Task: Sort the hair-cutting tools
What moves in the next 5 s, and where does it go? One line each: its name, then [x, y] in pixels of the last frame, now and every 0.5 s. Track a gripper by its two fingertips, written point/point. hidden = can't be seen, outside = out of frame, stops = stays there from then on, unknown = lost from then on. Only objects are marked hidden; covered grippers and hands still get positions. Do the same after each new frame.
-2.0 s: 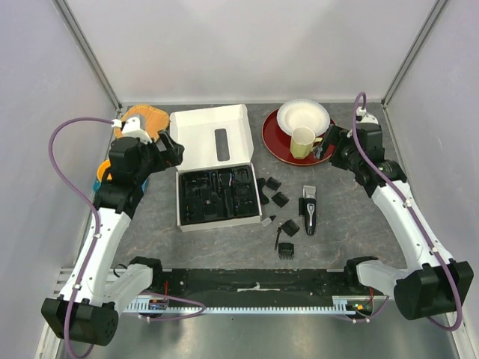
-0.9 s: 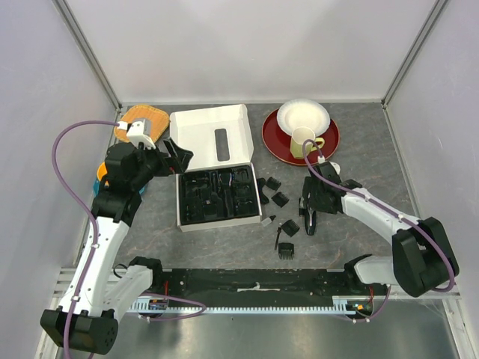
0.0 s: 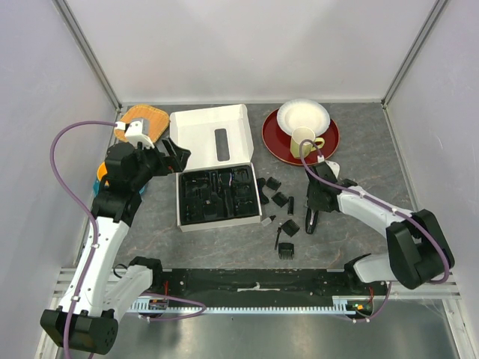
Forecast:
black and silver hair clipper: [312, 209] [301, 186] [231, 184] [227, 189] [226, 192] stops
robot's right gripper: [309, 205]/[319, 207] [296, 180]/[306, 182] [225, 175]/[235, 173] [221, 178]/[231, 176] [220, 184]/[230, 182] [222, 187]/[232, 185] [218, 184]/[231, 181] [225, 187]/[231, 186] [226, 188]/[235, 187] [266, 167]/[282, 167] [290, 200]/[302, 201]

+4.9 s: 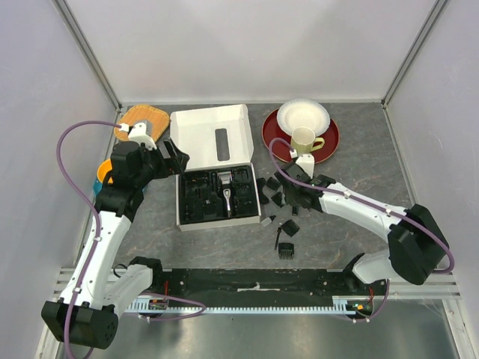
robot's right gripper: [289, 198]/[302, 199] [291, 207]/[300, 207] [293, 206]/[297, 206] [259, 179]/[262, 179] [223, 179]/[226, 178] [212, 183]/[216, 182] [213, 181]/[216, 181] [210, 182]/[218, 182] [215, 179]/[221, 179] stops

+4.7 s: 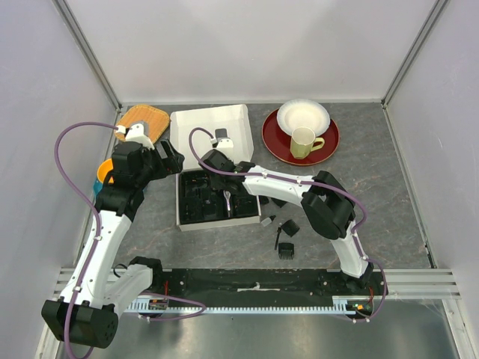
robot's left gripper: [159, 161]/[182, 156] [159, 161]/[182, 156] [159, 161]/[182, 156] [159, 161]/[182, 156] [159, 161]/[182, 156] [159, 162]/[182, 156] [159, 162]/[182, 157] [160, 162]/[183, 157] [166, 162]/[189, 158] [168, 161]/[190, 158] [172, 162]/[194, 159]
robot's right gripper: [217, 180]/[219, 179] [214, 181]/[217, 181] [215, 184]/[215, 184] [215, 186]/[216, 185] [214, 181]/[217, 180] [216, 181]/[216, 181] [223, 168]/[238, 166] [262, 189]/[284, 195] [268, 200]/[280, 207] [267, 212]/[276, 218] [271, 218]/[271, 218]

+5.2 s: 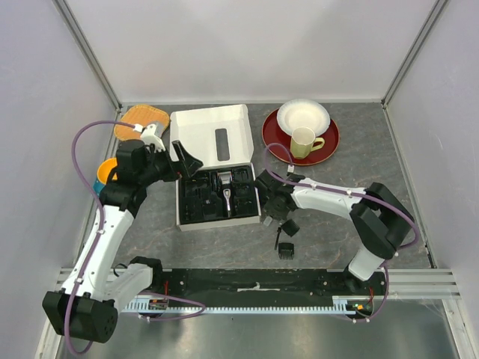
small clear oil bottle with black cap: [269, 220] [259, 196] [251, 177] [248, 178] [245, 179] hidden hidden [187, 214] stops
robot's left gripper: [182, 165]/[201, 163] [230, 184]/[241, 188] [250, 183]/[256, 190] [250, 184]/[253, 188] [245, 185]/[247, 186] [207, 192]/[211, 192] [185, 210]/[190, 210] [183, 214]/[190, 214] [183, 213]/[190, 212] [184, 210]/[186, 210] [186, 208]/[186, 208]
robot's right gripper: [272, 215]/[273, 215] [265, 179]/[265, 180] [248, 175]/[248, 175] [245, 177]/[245, 177] [241, 179]/[250, 177] [253, 177]/[268, 178] [258, 183]/[274, 185] [259, 183]/[275, 186] [259, 184]/[274, 187] stops

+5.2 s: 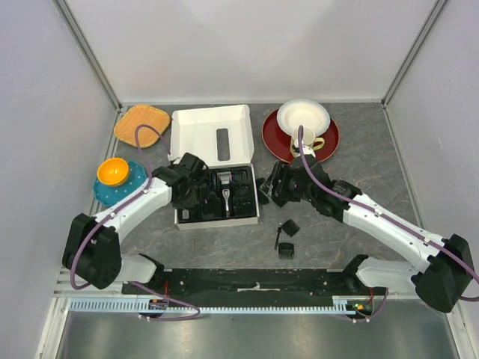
black clipper comb guard: [290, 227] [290, 227] [290, 227] [290, 227] [290, 227] [290, 227] [290, 227] [284, 212] [277, 195] [273, 185] [272, 185]
robot's left gripper: [185, 206]/[187, 206] [189, 181]/[214, 178] [200, 179]/[222, 181] [214, 194]/[232, 195] [215, 196]/[232, 197] [215, 195]/[232, 197] [214, 196]/[231, 196] [220, 194]/[236, 194] [253, 194]/[266, 198] [263, 189]/[274, 191] [266, 183]/[271, 184]
robot's right gripper: [262, 188]/[277, 191] [263, 197]/[286, 199] [279, 216]/[298, 218] [282, 222]/[304, 232] [281, 213]/[300, 227] [284, 219]/[299, 231] [285, 224]/[297, 233] [281, 209]/[292, 218] [271, 182]/[279, 193] [271, 177]/[278, 188] [270, 179]/[277, 190]

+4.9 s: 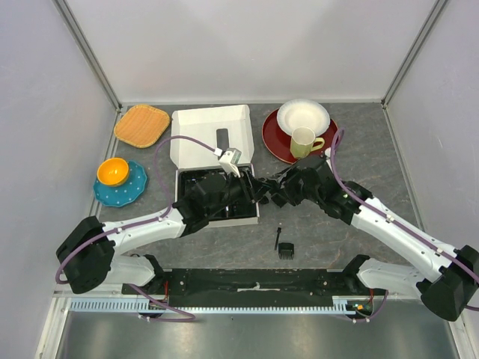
black clipper comb guard: [272, 185] [271, 185] [239, 182] [235, 199] [237, 202] [238, 203] [236, 204] [236, 205] [239, 205] stops
robot's left gripper: [265, 183]/[271, 184] [270, 185]/[270, 185] [243, 183]/[243, 183] [239, 204]/[239, 204] [245, 204]/[245, 204] [240, 207]/[243, 206] [235, 206]/[237, 205] [240, 207]/[240, 207] [242, 208]/[242, 208] [233, 190]/[243, 190] [213, 184]/[229, 183]
robot's right gripper: [270, 179]/[277, 190] [268, 177]/[279, 193] [289, 175]/[304, 188] [285, 190]/[301, 200] [283, 191]/[299, 201] [281, 193]/[296, 202] [277, 193]/[292, 202] [277, 196]/[292, 205] [277, 197]/[292, 206] [276, 193]/[293, 202] [278, 199]/[297, 206]

